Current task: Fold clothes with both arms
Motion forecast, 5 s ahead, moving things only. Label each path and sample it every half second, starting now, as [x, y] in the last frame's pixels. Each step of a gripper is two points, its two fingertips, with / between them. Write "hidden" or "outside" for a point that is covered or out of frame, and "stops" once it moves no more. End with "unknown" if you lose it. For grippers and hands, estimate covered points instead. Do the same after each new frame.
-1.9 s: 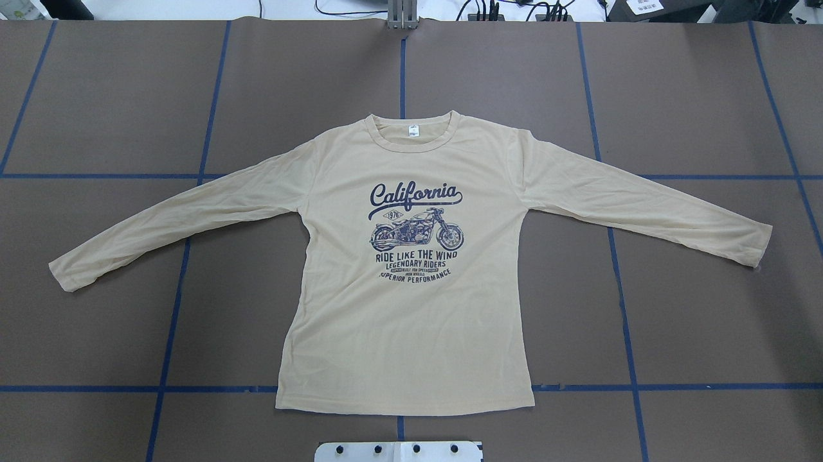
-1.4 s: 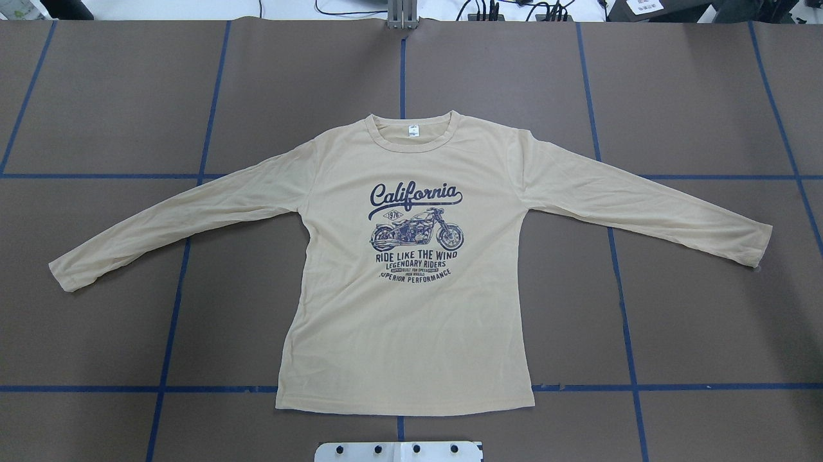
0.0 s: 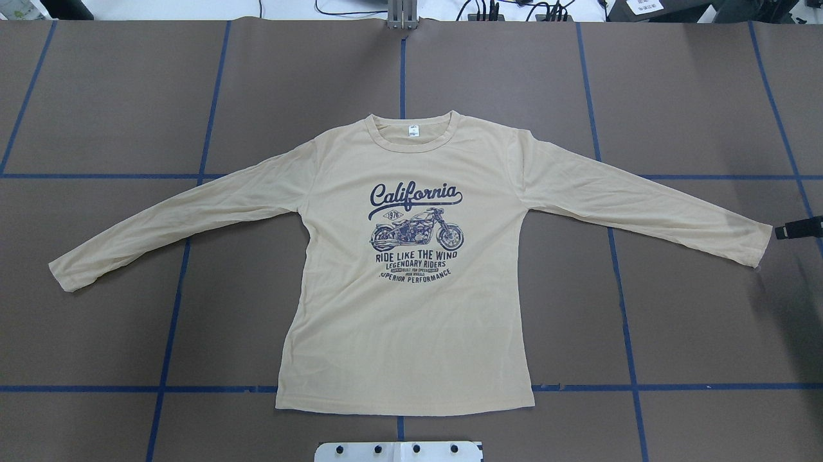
cream long-sleeve shirt: [410, 254] [410, 254] [410, 254] [410, 254] [410, 254] [407, 254] [400, 253] [387, 254] [376, 259] stops
robot's right gripper: [779, 233]/[819, 229] [767, 226]/[790, 223] [760, 226]/[780, 224] [757, 230]/[774, 227] [764, 229]/[764, 229] [748, 201]/[748, 201] [669, 135]/[669, 135] [514, 100]/[514, 100] [379, 83]/[379, 83] [308, 114]/[312, 115] [262, 97]/[300, 114]

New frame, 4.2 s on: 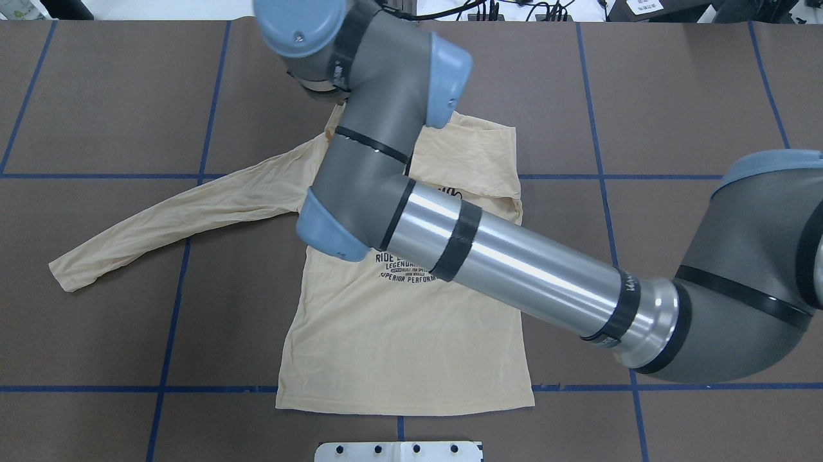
robot's left gripper: outside outside outside outside outside/[9, 216] [8, 238]/[47, 266] [28, 256]/[65, 284] [53, 261]/[77, 280] [65, 272]/[85, 290] [69, 280]/[84, 294] [67, 282]/[80, 294]
robot's right gripper: [340, 99]/[340, 99] [288, 110]/[303, 117] [263, 89]/[311, 112] [343, 89]/[392, 108] [484, 106]/[535, 116] [618, 121]/[670, 121] [726, 134]/[777, 128] [741, 138]/[792, 131] stops

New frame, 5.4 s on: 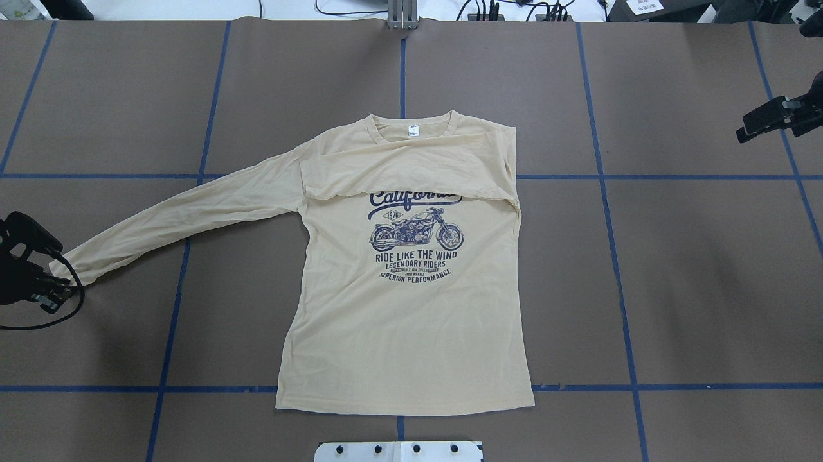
cream long-sleeve shirt: [373, 261] [373, 261] [381, 261] [390, 261] [399, 262] [406, 265] stops
robot's left gripper: [65, 284]/[76, 293] [67, 289]/[67, 289] [88, 267]/[88, 267] [174, 194]/[174, 194] [286, 133]/[286, 133] [403, 88]/[404, 88] [479, 135]/[480, 135] [511, 143]/[538, 141] [477, 147]/[534, 147] [374, 185]/[426, 194] [279, 235]/[329, 249]
robot's right gripper: [741, 138]/[792, 131] [740, 137]/[792, 130] [740, 136]/[791, 129] [739, 135]/[790, 129] [739, 134]/[790, 128] [738, 132]/[789, 127] [738, 132]/[789, 126] [737, 132]/[789, 127] [722, 126]/[775, 125] [647, 157]/[701, 164] [561, 240]/[616, 250]

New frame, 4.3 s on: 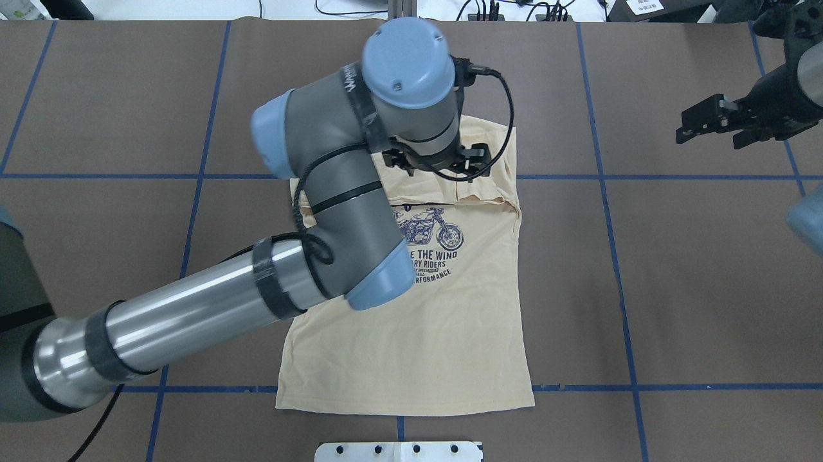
robot's left gripper: [412, 171]/[465, 177] [303, 217]/[353, 230] [255, 289]/[304, 302] [261, 370]/[309, 374] [272, 389]/[303, 390] [274, 392]/[298, 393] [275, 397]/[294, 398] [279, 401]/[292, 402] [287, 402]/[288, 402] stops
robot's right gripper: [676, 140]/[730, 144] [582, 213]/[636, 222] [546, 294]/[601, 303] [540, 321]/[595, 331] [540, 323]/[595, 333] [539, 324]/[594, 333] [539, 324]/[594, 334] [538, 327]/[593, 336] [532, 341]/[586, 351] [525, 368]/[576, 378] [531, 390]/[556, 394]

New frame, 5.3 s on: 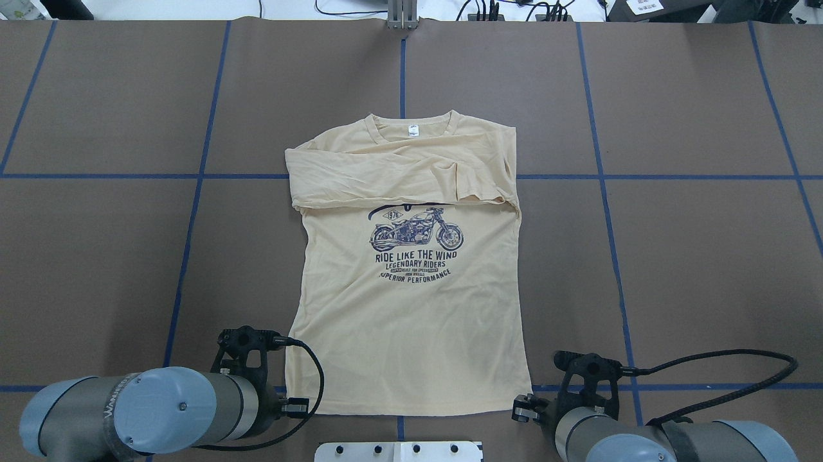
cream long-sleeve shirt: [408, 267] [408, 267] [408, 267] [408, 267] [408, 267] [408, 276] [406, 334] [402, 299] [396, 269] stops
robot's left gripper: [291, 405]/[291, 405] [291, 405]/[292, 405] [292, 405]/[292, 405] [292, 405]/[292, 405] [293, 405]/[294, 405] [292, 428]/[293, 428] outside [280, 384]/[281, 384] [268, 261]/[269, 261] [277, 223]/[278, 223] [279, 216]/[279, 216]
robot's right gripper: [529, 399]/[554, 403] [522, 405]/[546, 410] [520, 402]/[538, 406] [524, 401]/[533, 402] [527, 399]/[529, 400] [528, 392]/[529, 393] [577, 436]/[578, 436] [536, 341]/[537, 341] [526, 226]/[527, 227] [503, 182]/[504, 182] [493, 179]/[494, 179]

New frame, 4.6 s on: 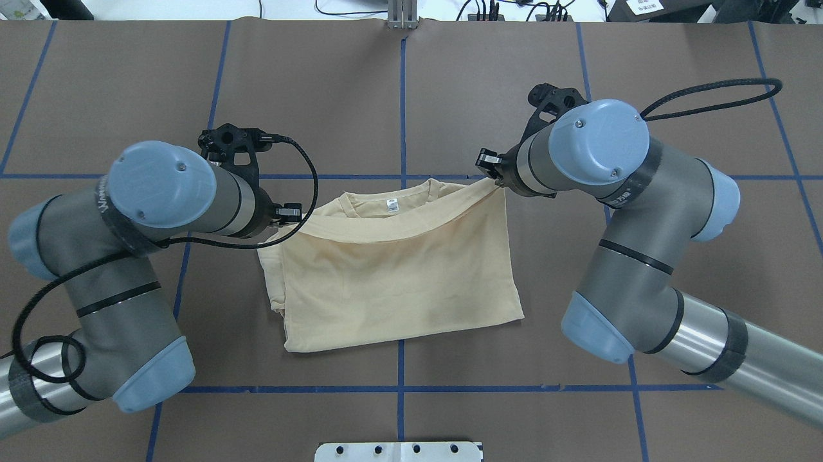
cream long-sleeve shirt: [395, 264] [395, 265] [395, 265] [395, 266] [395, 266] [395, 266] [395, 266] [395, 266] [388, 257] [353, 228] [329, 204]
robot's left gripper: [279, 220]/[279, 220] [279, 216]/[279, 216] [271, 213]/[297, 216] [257, 241]/[304, 247] [266, 315]/[313, 324] [277, 342]/[312, 348] [285, 345]/[310, 349] [295, 346]/[296, 346] [274, 297]/[275, 297] [240, 180]/[241, 180] [268, 93]/[269, 93]
robot's right gripper: [500, 180]/[501, 180] [493, 178]/[494, 179] [489, 167]/[512, 176] [506, 154]/[552, 170] [518, 153]/[564, 167] stops

